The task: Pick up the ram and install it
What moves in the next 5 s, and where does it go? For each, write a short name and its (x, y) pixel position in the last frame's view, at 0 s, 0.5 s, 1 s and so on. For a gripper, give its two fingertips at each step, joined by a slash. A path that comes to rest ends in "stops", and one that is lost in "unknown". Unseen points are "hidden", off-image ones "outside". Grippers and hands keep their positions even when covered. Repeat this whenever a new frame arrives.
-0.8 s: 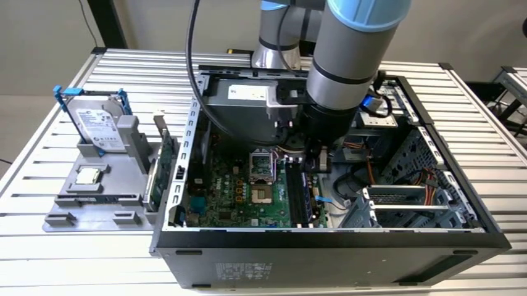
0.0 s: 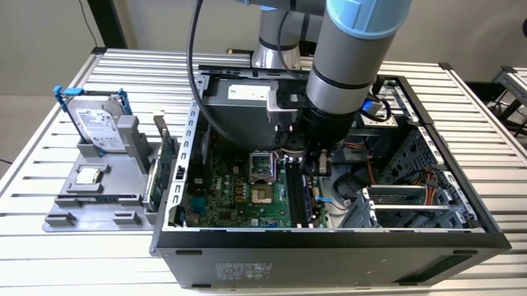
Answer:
gripper: (306, 172)/(306, 172) (306, 174)/(306, 174) (307, 177)/(307, 177) (307, 178)/(307, 178) (307, 180)/(307, 180) (306, 183)/(306, 183) (305, 185)/(305, 185) (306, 181)/(306, 181) (309, 174)/(309, 174) (311, 167)/(311, 167) (314, 159)/(314, 159)

